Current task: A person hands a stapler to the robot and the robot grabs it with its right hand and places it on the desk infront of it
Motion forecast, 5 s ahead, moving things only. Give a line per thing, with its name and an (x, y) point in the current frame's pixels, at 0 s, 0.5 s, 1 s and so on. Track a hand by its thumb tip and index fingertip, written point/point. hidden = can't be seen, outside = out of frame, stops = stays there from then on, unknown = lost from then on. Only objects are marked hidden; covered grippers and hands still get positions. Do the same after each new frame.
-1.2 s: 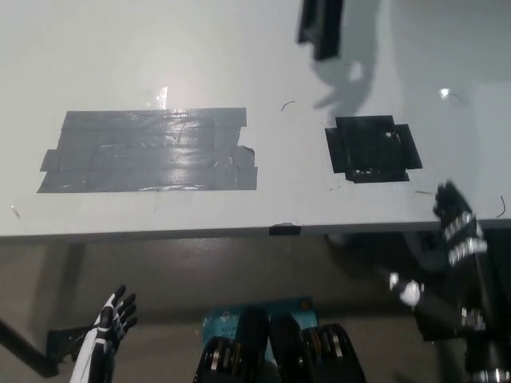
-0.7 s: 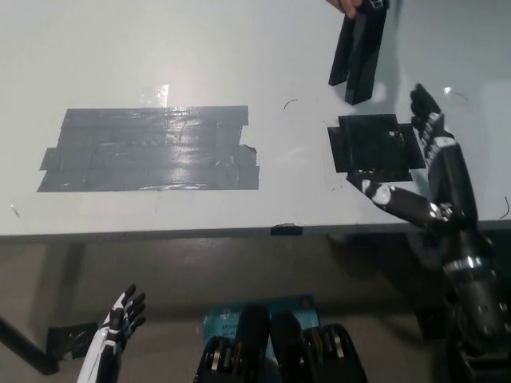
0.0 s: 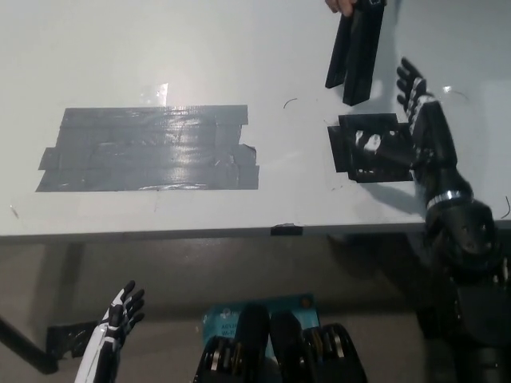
black stapler: (356, 48) (363, 46) (358, 49) (359, 46) (361, 48) (360, 46) (361, 44) (362, 58) (361, 47) (309, 130) (293, 161)
left robot hand: (117, 306)/(133, 282) (117, 304)/(132, 281) (115, 303)/(131, 279) (114, 301)/(131, 277) (115, 300)/(133, 275) (115, 297)/(133, 271) (114, 293)/(133, 268) (113, 291)/(133, 265) (113, 289)/(132, 264) (116, 287)/(135, 261) (118, 280)/(138, 254)
right robot hand: (345, 134)/(403, 58) (338, 93)/(404, 18) (314, 90)/(383, 18) (312, 74)/(381, 5) (310, 79)/(381, 17) (317, 56)/(372, 14) (328, 25)/(361, 5) (333, 37)/(362, 18) (327, 30)/(351, 6) (279, 135)/(282, 94) (269, 170)/(268, 130)
human hand: (347, 14)/(354, 2) (353, 11)/(347, 7) (347, 8)/(343, 6) (343, 7)/(338, 5) (348, 8)/(343, 8) (345, 8)/(340, 7) (339, 7)/(335, 4) outside outside outside outside

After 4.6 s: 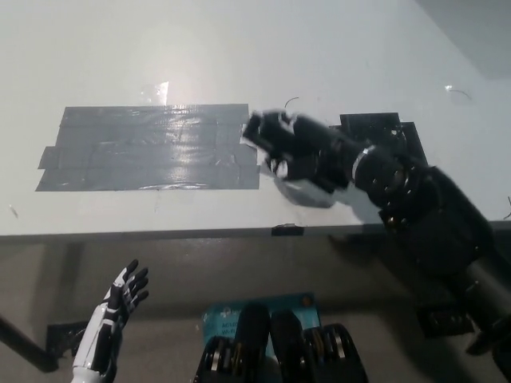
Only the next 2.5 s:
black stapler: (296, 152) (292, 164) (292, 168) stops
left robot hand: (117, 286)/(136, 260) (119, 278)/(138, 253) (119, 274)/(139, 249) (120, 271)/(140, 246) (121, 268)/(141, 243) (122, 263)/(142, 237)
right robot hand: (267, 162)/(266, 117) (269, 172)/(269, 133) (273, 181)/(262, 134) (277, 189)/(256, 136) (291, 175)/(264, 114) outside

